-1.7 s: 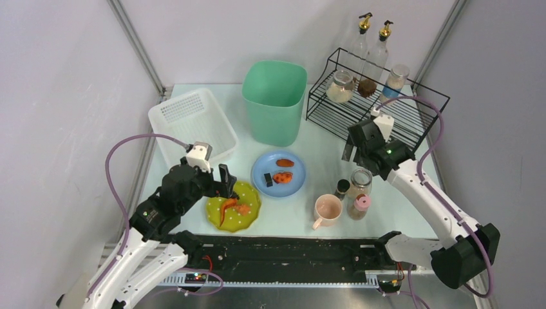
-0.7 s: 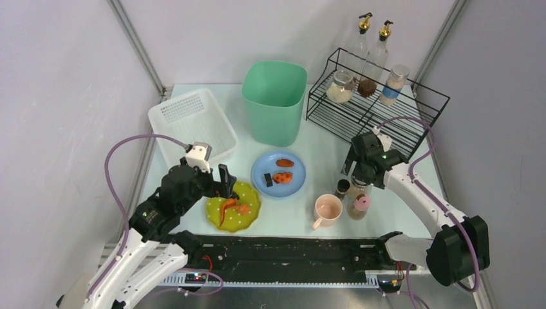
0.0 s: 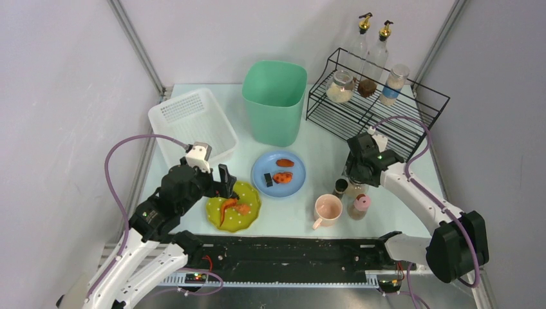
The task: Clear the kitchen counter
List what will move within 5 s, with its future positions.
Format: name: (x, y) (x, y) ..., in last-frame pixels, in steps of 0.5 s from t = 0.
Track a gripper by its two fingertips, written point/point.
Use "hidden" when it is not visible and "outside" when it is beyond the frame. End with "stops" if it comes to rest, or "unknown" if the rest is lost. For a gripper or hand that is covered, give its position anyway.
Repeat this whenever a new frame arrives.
glass jar with beige contents: (357, 183) (358, 168) (362, 133) (369, 108) (370, 103) (366, 101) stops
robot's right gripper: (350, 174)/(368, 180) (352, 169)/(371, 175) (360, 120)/(379, 127) (368, 92)/(387, 100) (366, 92)/(384, 100) (362, 89)/(379, 97) (353, 86)/(377, 96) (346, 116)/(374, 122) (330, 164)/(355, 164) (328, 180)/(352, 181) (333, 184)/(341, 184)

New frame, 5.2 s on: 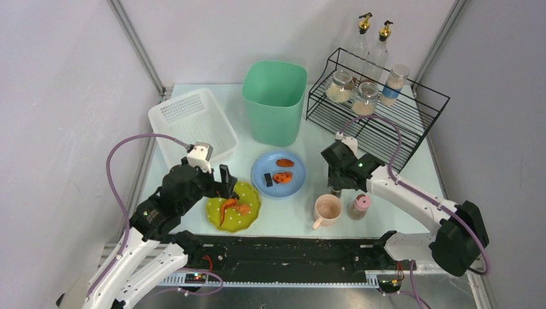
small black-capped spice bottle: (336, 188) (353, 150) (376, 112) (382, 108) (384, 113) (383, 113) (384, 112) (385, 110) stops
robot's right gripper: (333, 182)/(343, 183) (354, 145)/(364, 147) (377, 104)/(388, 109) (384, 99)/(393, 104) (385, 104)/(394, 110) (382, 102)/(394, 109) (380, 99)/(396, 109) (362, 108)/(387, 119) (342, 160)/(369, 165) (352, 183)/(378, 193) (353, 196)/(375, 206)

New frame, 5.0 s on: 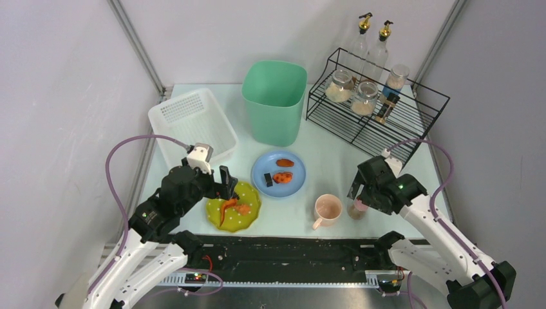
pink-lidded shaker: (359, 207) (356, 206) (352, 187) (377, 139) (398, 121) (405, 120) stops
robot's right gripper: (353, 196)/(377, 206) (353, 200)/(365, 204) (353, 181)/(364, 186) (381, 131)/(392, 139) (403, 110)/(414, 119) (405, 113)/(415, 121) (404, 113)/(414, 122) (394, 112)/(415, 128) (373, 105)/(398, 119) (328, 137)/(357, 134) (303, 169)/(330, 161)

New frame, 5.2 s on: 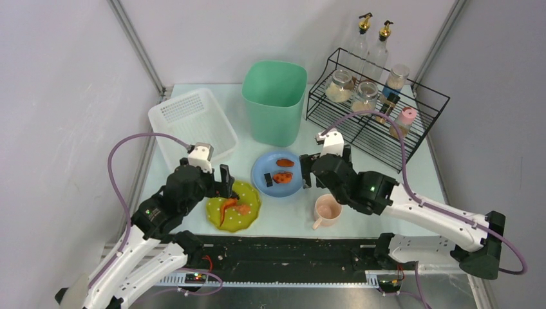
blue plate: (278, 173) (278, 173) (278, 173) (278, 173) (278, 173) (276, 173) (280, 174) (277, 159) (273, 139) (273, 102) (280, 77)
reddish-brown toy sausage: (285, 163) (285, 163) (285, 163) (285, 163) (285, 163) (282, 161) (282, 160) (278, 147) (273, 133) (273, 107) (280, 82)
orange spotted toy food: (282, 178) (282, 178) (282, 178) (282, 178) (282, 178) (281, 181) (285, 182) (283, 167) (280, 150) (279, 121) (282, 95)
black toy food piece: (268, 179) (268, 179) (268, 179) (268, 179) (268, 179) (266, 181) (271, 184) (268, 172) (265, 156) (263, 118) (268, 90)
robot's right gripper: (304, 170)/(332, 164) (290, 191)/(311, 184) (291, 180)/(307, 180) (299, 176)/(313, 178) (299, 180)/(306, 182) (301, 178)/(301, 178) (308, 175)/(308, 175) (310, 171)/(310, 171) (305, 137)/(305, 137) (301, 104)/(301, 104) (310, 86)/(310, 86)

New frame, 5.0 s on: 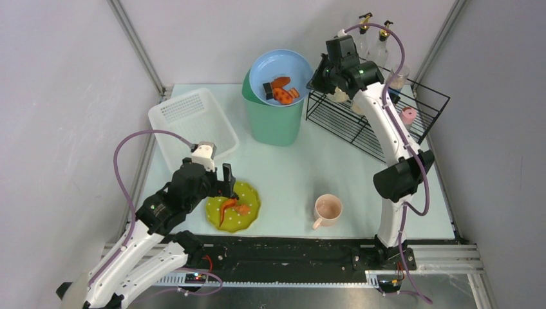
blue plate: (281, 78) (278, 66) (275, 55) (272, 44) (271, 48) (276, 58) (272, 103) (260, 156) (253, 180) (251, 178) (248, 174)
orange spotted toy food: (282, 96) (277, 91) (272, 85) (267, 80) hidden hidden hidden hidden hidden hidden hidden
robot's left gripper: (209, 174)/(234, 178) (209, 175)/(234, 179) (210, 175)/(235, 179) (210, 175)/(236, 180) (210, 175)/(235, 179) (206, 173)/(231, 178) (204, 170)/(227, 178) (201, 169)/(221, 176) (209, 170)/(228, 175) (219, 175)/(229, 177) (223, 176)/(223, 176)
robot's right gripper: (309, 86)/(309, 86) (312, 80)/(312, 80) (302, 75)/(302, 75) (295, 50)/(295, 50) (298, 49)/(298, 49) (307, 65)/(307, 65) (314, 106)/(314, 106) (292, 162)/(292, 162) (282, 168)/(282, 168) (281, 164)/(281, 164) (279, 165)/(286, 162)

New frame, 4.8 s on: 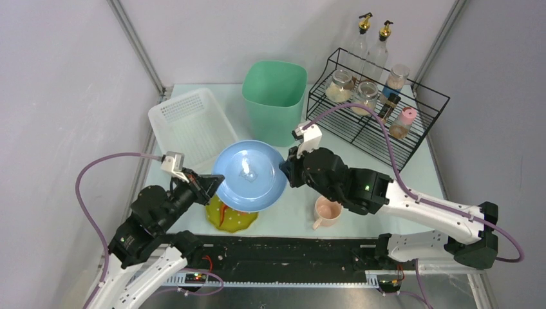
blue plate: (249, 176) (244, 168) (215, 138) (185, 119) (187, 122) (185, 115) (195, 122) (194, 126) stops
robot's left gripper: (223, 176)/(223, 176) (218, 170)/(218, 170) (191, 148)/(191, 148) (168, 136)/(168, 136) (174, 137)/(174, 137) (171, 129)/(171, 129) (182, 136)/(183, 134) (184, 145)/(190, 127) (179, 134)/(191, 115) (173, 119)/(189, 100) (184, 155)/(204, 141)
robot's right gripper: (282, 164)/(282, 164) (280, 166)/(297, 160) (296, 179)/(313, 174) (296, 193)/(311, 187) (303, 203)/(317, 196) (303, 205)/(317, 198) (305, 207)/(319, 200) (311, 208)/(324, 202) (305, 210)/(319, 203) (285, 219)/(298, 211) (269, 216)/(282, 212)

